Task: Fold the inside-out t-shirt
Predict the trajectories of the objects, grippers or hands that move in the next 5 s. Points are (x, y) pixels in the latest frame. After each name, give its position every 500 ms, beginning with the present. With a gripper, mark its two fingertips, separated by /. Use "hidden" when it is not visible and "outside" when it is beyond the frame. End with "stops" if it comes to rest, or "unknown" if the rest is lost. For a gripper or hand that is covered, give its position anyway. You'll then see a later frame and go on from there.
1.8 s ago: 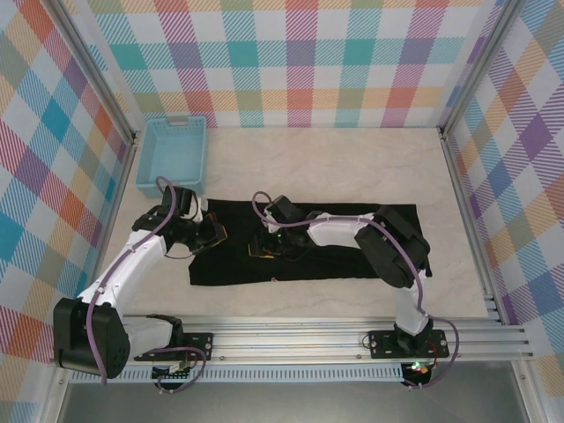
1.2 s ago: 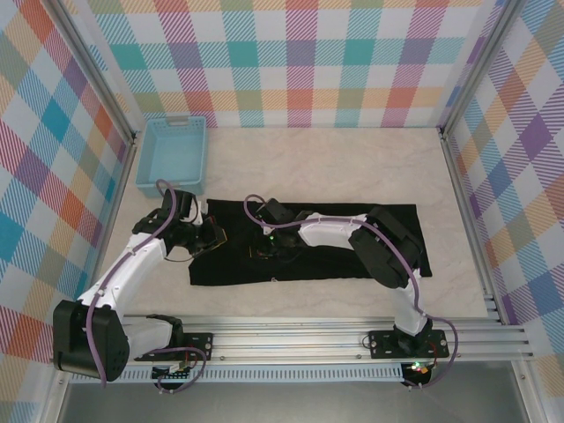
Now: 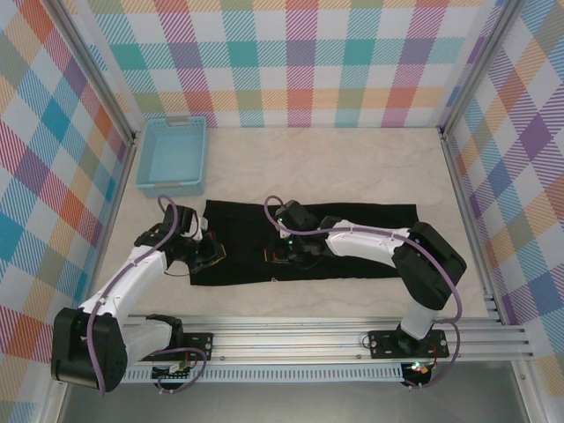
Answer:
black t-shirt: (308, 242) (308, 242) (308, 242) (308, 242) (308, 242) (308, 242) (310, 242) (311, 243) (309, 244) (281, 246) (232, 248)
robot's left gripper: (223, 255)/(223, 255) (224, 269)/(230, 265) (217, 243)/(228, 236) (223, 267)/(233, 261) (189, 236)/(210, 224) (197, 236)/(224, 226) (206, 237)/(229, 231) (221, 236)/(230, 234) (227, 235)/(227, 235) (188, 235)/(188, 235) (167, 215)/(168, 215)
robot's right gripper: (268, 258)/(268, 258) (282, 261)/(282, 261) (272, 251)/(281, 250) (264, 254)/(271, 254) (266, 241)/(278, 240) (275, 233)/(292, 232) (274, 235)/(291, 234) (274, 235)/(290, 235) (277, 235)/(294, 236) (295, 213)/(312, 214) (317, 212)/(335, 215)

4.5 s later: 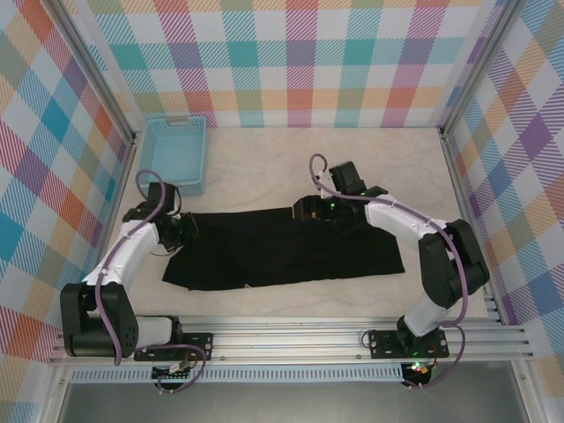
black t-shirt: (284, 246) (235, 248) (261, 243) (267, 242) (266, 243) (265, 244) (265, 244) (266, 243) (273, 244) (280, 243) (282, 243)
robot's left gripper: (190, 236)/(191, 236) (161, 216)/(161, 216) (288, 217)/(308, 214) (271, 215)/(296, 212) (220, 212)/(243, 204) (216, 214)/(239, 206) (215, 215)/(239, 207) (216, 218)/(239, 210) (221, 222)/(243, 216) (227, 238)/(249, 233) (226, 233)/(248, 229)
robot's right gripper: (295, 213)/(312, 214) (317, 212)/(335, 215) (331, 218)/(350, 220) (334, 219)/(353, 222) (263, 250)/(281, 248) (259, 246)/(278, 244) (266, 249)/(272, 249) (287, 247)/(288, 247) (313, 243)/(313, 243) (328, 249)/(333, 249) (327, 247)/(341, 248)

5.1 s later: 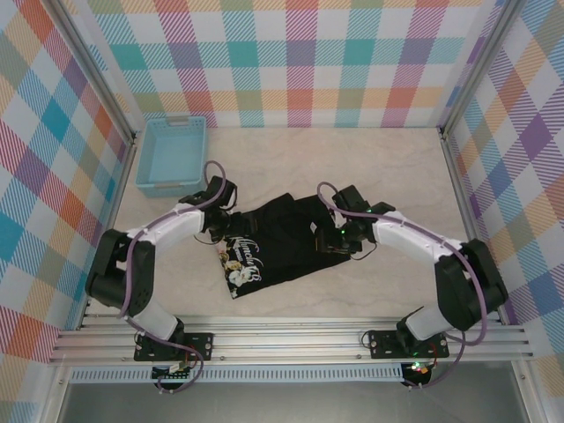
robot's left gripper: (229, 234)/(250, 229) (244, 265)/(265, 262) (234, 202)/(256, 197) (244, 202)/(260, 199) (252, 201)/(257, 200) (255, 191)/(255, 191) (258, 185)/(258, 185) stops
robot's right gripper: (321, 247)/(334, 248) (318, 227)/(327, 228) (312, 205)/(324, 204) (315, 207)/(328, 209) (319, 212)/(323, 212) (325, 205)/(325, 205) (320, 207)/(333, 208) (319, 212)/(325, 213) (319, 212)/(331, 213) (316, 221)/(328, 222) (319, 214)/(320, 214)

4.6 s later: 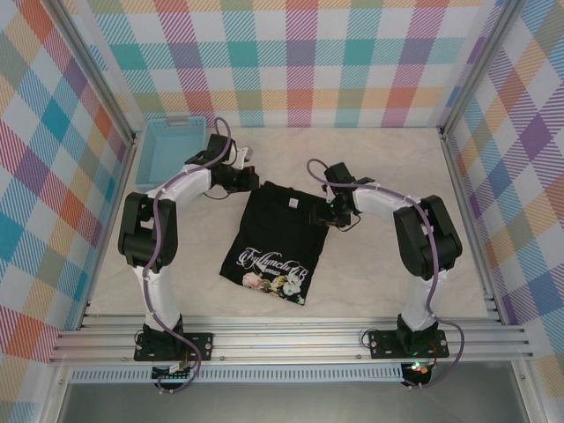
black t-shirt: (279, 243) (279, 235) (279, 226) (279, 218) (283, 211) (285, 211) (286, 212) (293, 221) stops
robot's left gripper: (258, 184)/(258, 184) (259, 181)/(259, 181) (262, 166)/(263, 166) (271, 154)/(271, 154) (282, 153)/(290, 152) (259, 168)/(274, 166) (242, 220)/(256, 218) (266, 252)/(280, 253) (248, 183)/(265, 179) (259, 179)/(269, 176) (260, 180)/(264, 179)
robot's right gripper: (315, 221)/(327, 223) (320, 213)/(320, 213) (326, 204)/(326, 204) (327, 197)/(327, 197) (338, 203)/(343, 203) (330, 196)/(343, 197) (314, 199)/(325, 200) (305, 196)/(317, 195) (339, 177)/(354, 180) (335, 191)/(344, 195) (334, 185)/(334, 185)

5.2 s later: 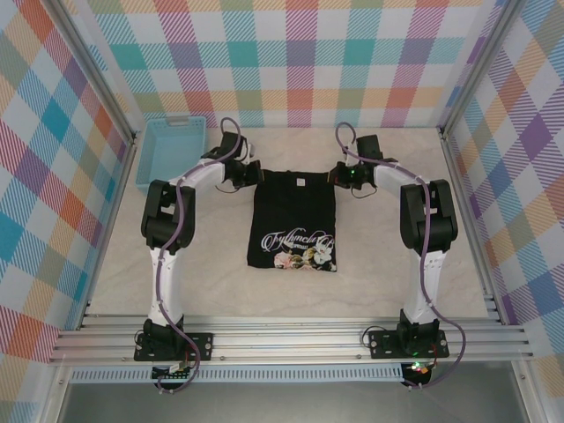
black t-shirt: (293, 220) (294, 217) (294, 212) (294, 212) (294, 212) (294, 201) (294, 152) (296, 164) (302, 213) (303, 210) (300, 209)
robot's left gripper: (260, 179)/(260, 179) (254, 180)/(254, 180) (248, 178)/(254, 175) (243, 183)/(258, 177) (257, 182)/(263, 180) (264, 170)/(265, 169) (260, 109)/(260, 109) (257, 153)/(258, 152) (270, 200)/(270, 200) (270, 191)/(272, 191) (248, 192)/(266, 187)
robot's right gripper: (330, 180)/(330, 180) (322, 169)/(322, 169) (321, 172)/(329, 174) (315, 171)/(326, 173) (311, 171)/(319, 173) (311, 171)/(311, 171) (312, 112)/(313, 112) (316, 151)/(316, 151) (327, 199)/(328, 199) (326, 186)/(329, 187) (337, 186)/(356, 189)

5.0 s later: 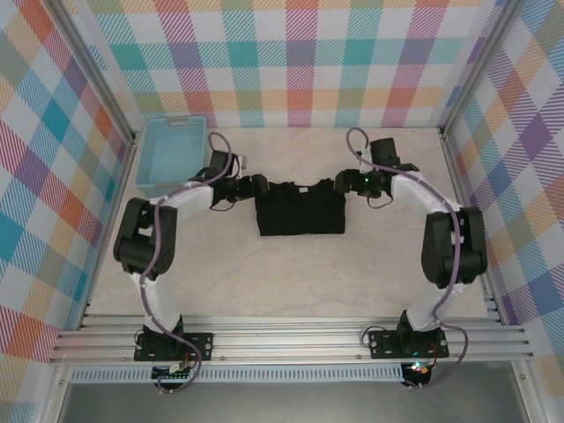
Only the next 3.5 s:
black t-shirt: (300, 209) (301, 209) (328, 189) (357, 168) (369, 165) (375, 164) stops
robot's left gripper: (248, 192)/(266, 187) (267, 212)/(274, 209) (257, 208)/(272, 204) (238, 202)/(257, 198) (224, 206)/(247, 201) (161, 207)/(193, 197) (169, 217)/(199, 211) (181, 210)/(211, 208)
robot's right gripper: (338, 186)/(356, 189) (322, 205)/(337, 212) (329, 198)/(332, 199) (388, 159)/(392, 159) (387, 157)/(408, 155) (375, 196)/(406, 201) (375, 202)/(405, 204) (374, 202)/(404, 203)

